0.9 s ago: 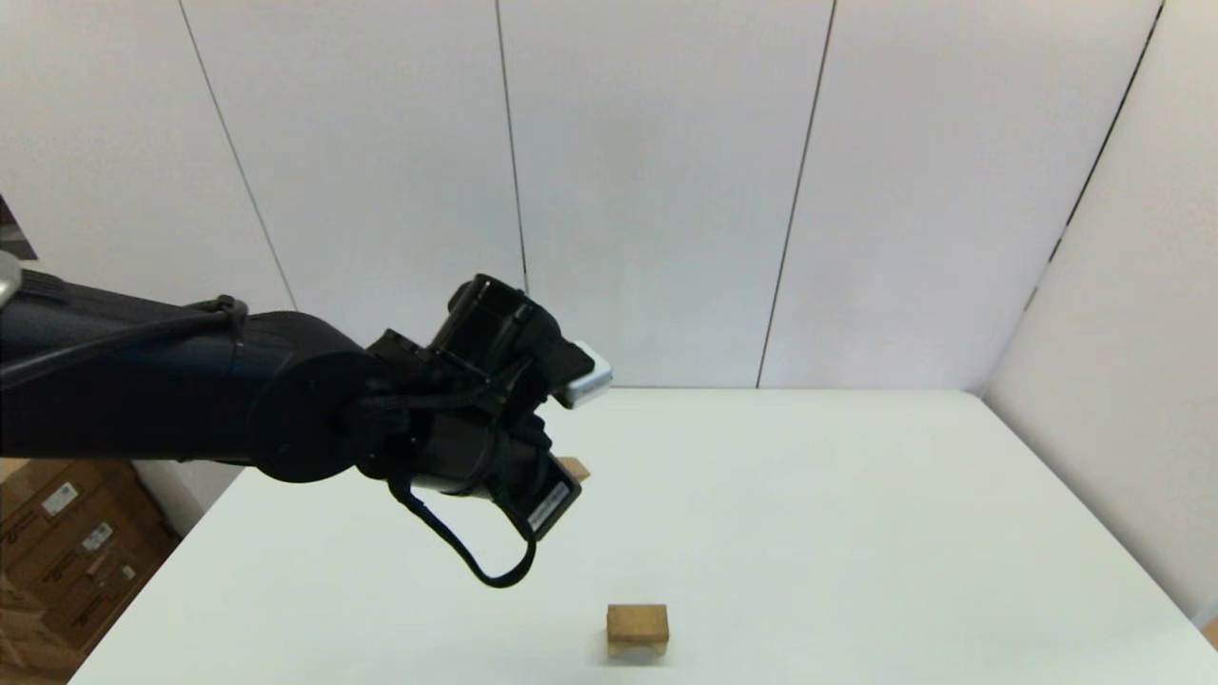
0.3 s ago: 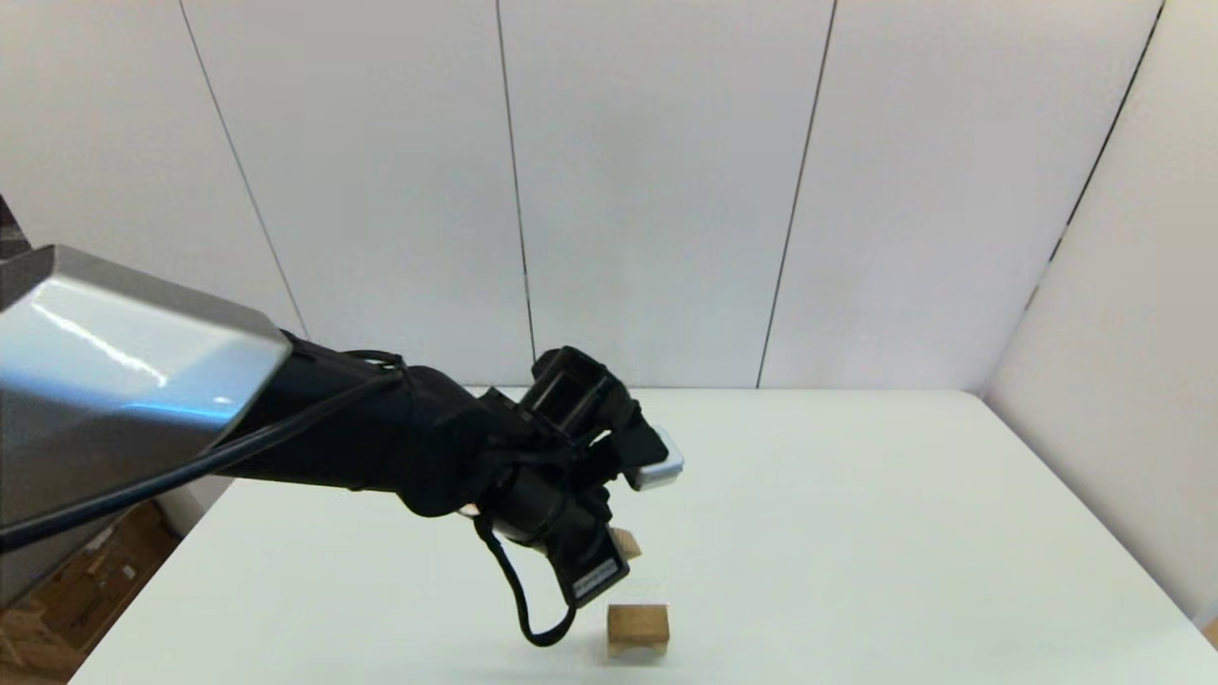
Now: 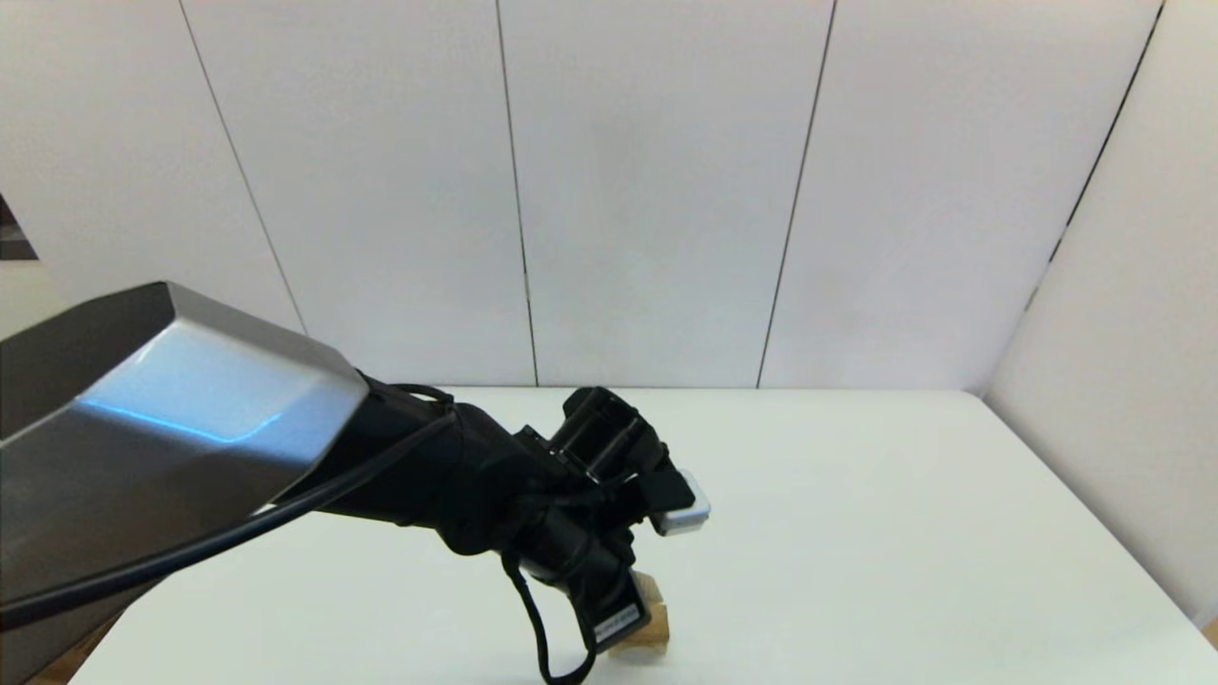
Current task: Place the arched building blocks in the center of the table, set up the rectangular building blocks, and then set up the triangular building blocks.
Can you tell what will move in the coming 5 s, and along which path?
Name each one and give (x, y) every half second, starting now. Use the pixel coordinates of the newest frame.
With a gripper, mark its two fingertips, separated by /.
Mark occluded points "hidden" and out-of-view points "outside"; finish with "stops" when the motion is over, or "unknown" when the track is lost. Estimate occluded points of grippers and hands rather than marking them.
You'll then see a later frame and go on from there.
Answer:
triangular wooden block: (638, 594) (653, 616) (653, 624) (634, 620) stops
robot's left gripper: (629, 581)/(638, 600) (642, 605)/(649, 625) (645, 610)/(651, 630) (628, 610)/(634, 629) (627, 605)/(632, 624) (632, 601)/(636, 620) (630, 605)/(634, 624) (630, 603)/(634, 622) (628, 585)/(639, 636) (624, 533)/(646, 610) (496, 378)/(544, 472)

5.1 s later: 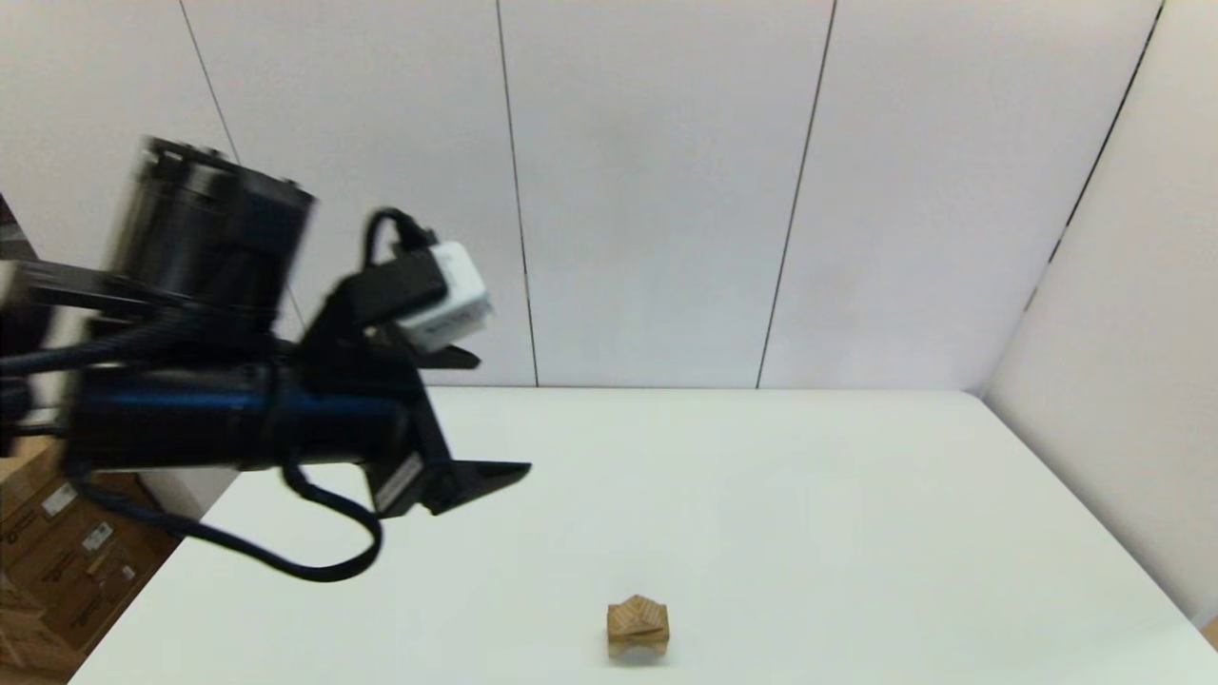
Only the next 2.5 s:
robot's left gripper: (457, 355)/(510, 454) outside/(37, 360) outside outside outside outside

